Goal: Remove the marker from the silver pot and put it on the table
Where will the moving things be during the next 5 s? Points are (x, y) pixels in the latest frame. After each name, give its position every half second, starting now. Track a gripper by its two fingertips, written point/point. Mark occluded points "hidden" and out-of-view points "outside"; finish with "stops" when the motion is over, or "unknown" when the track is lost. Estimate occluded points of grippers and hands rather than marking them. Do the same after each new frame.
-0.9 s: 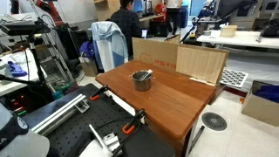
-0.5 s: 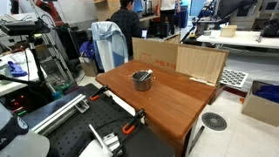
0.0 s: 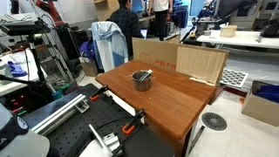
gripper: outside (113, 9)/(102, 8) (136, 28)/(127, 26) (142, 44)/(136, 39) (145, 52)/(140, 46) (147, 60)/(143, 54) (149, 68)/(146, 61) (151, 75)/(148, 67) (154, 76)/(151, 71) (154, 73)/(153, 72) (156, 69)/(155, 67)

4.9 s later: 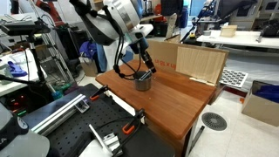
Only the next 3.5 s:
black and white marker: (145, 75) (155, 74) (164, 73) (171, 76) (169, 90) (168, 95) (169, 96) (167, 93)
gripper: (155, 72)/(154, 70) (162, 55)/(161, 53) (182, 48)/(181, 46) (186, 73)/(184, 70) (184, 89)/(183, 86) (182, 96)/(181, 93) (183, 98)/(180, 93) (183, 91)/(176, 80)

